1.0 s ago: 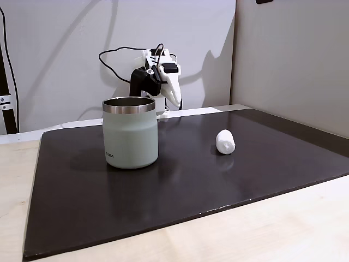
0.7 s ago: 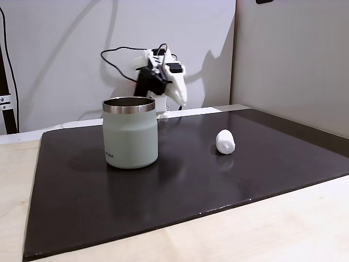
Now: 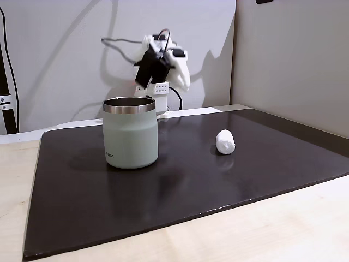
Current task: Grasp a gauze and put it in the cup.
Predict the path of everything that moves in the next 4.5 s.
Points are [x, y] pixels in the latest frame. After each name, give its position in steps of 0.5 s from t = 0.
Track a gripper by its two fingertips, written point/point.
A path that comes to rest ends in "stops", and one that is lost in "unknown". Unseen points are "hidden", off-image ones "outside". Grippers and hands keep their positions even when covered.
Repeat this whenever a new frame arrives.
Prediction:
white gauze roll: [225, 142] [225, 142] [225, 142] [225, 142] [226, 142] [227, 141] [222, 127] [206, 88] [166, 57] [116, 67]
white robot gripper: [185, 91]/[188, 88] [194, 65]/[204, 57] [196, 83]/[223, 79] [196, 110]/[226, 107] [202, 138]/[233, 137] [212, 146]/[239, 146] [212, 132]/[232, 132] [199, 94]/[216, 94] [159, 64]/[177, 67] [111, 75]/[129, 81]

